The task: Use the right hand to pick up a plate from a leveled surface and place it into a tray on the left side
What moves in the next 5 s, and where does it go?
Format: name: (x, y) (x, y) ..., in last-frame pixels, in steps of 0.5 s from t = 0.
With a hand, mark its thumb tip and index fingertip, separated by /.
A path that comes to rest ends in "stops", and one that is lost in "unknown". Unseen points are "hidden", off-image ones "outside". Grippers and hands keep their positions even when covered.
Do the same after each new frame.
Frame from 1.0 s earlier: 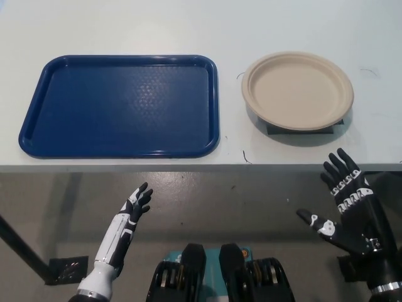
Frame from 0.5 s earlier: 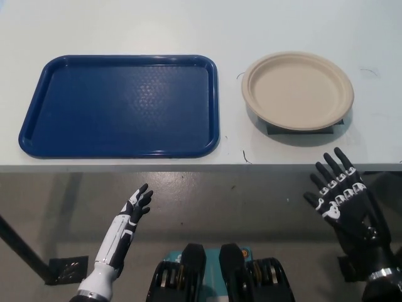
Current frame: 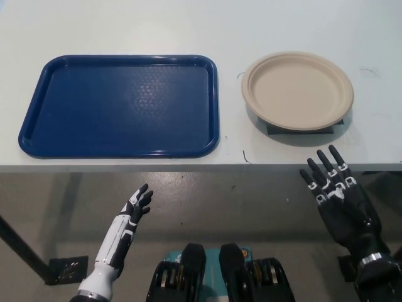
beige paper plate: (298, 91) (298, 91) (298, 91) (298, 91) (298, 91) (298, 89) (303, 83) (322, 89) (280, 56) (197, 52) (145, 64)
left hand: (139, 191)/(147, 184) (140, 189)/(149, 183) (141, 186)/(149, 180) (141, 184)/(150, 178) (141, 184)/(149, 177) (141, 184)/(149, 177) (141, 183)/(149, 177) (142, 181)/(150, 176) (142, 181)/(150, 175) (143, 180)/(151, 174) (148, 180)/(156, 174)
right hand: (315, 174)/(331, 147) (318, 154)/(323, 139) (317, 149)/(317, 139) (315, 141)/(313, 136) (309, 131)/(309, 131) (302, 119)/(306, 126) (307, 114)/(310, 123) (318, 128)/(322, 132) (288, 96)/(296, 101) (215, 87)/(223, 90) (154, 88)/(166, 82)

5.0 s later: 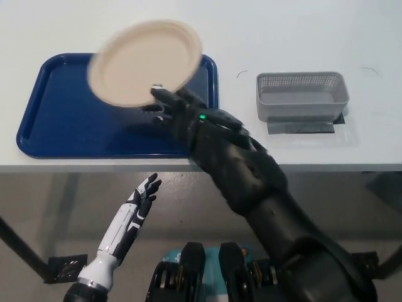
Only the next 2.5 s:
beige paper plate: (145, 64) (127, 72) (136, 82) (143, 92) stops
left hand: (148, 180)/(156, 174) (150, 181)/(158, 175) (150, 182)/(158, 176) (149, 186)/(158, 181) (149, 194)/(157, 189) (153, 200)/(161, 194)
right hand: (154, 88)/(166, 82) (121, 92)/(143, 74) (139, 77)/(162, 53) (229, 158)/(246, 128) (263, 253)/(273, 199) (305, 240)/(333, 186)

